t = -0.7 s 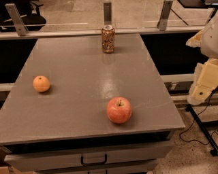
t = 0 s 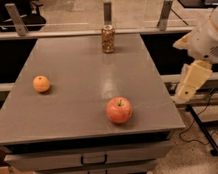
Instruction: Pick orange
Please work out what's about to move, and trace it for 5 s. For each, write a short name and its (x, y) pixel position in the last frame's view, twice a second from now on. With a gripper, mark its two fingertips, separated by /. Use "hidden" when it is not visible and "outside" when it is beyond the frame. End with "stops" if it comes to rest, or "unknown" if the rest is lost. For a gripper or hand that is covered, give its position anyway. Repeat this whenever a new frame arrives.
orange: (42, 84) (42, 84) (42, 84) (42, 84) (42, 84) (42, 84) (42, 84) (42, 84) (45, 81) (50, 73) (55, 59)
robot gripper: (178, 101)/(174, 46) (145, 95)/(142, 45) (112, 90)/(110, 43) (96, 91)/(97, 47) (74, 93)/(78, 51) (49, 97)/(54, 56) (33, 100)/(38, 64) (30, 92)/(34, 73) (33, 85)/(35, 73) (38, 76)/(40, 65) (44, 59)/(46, 50)

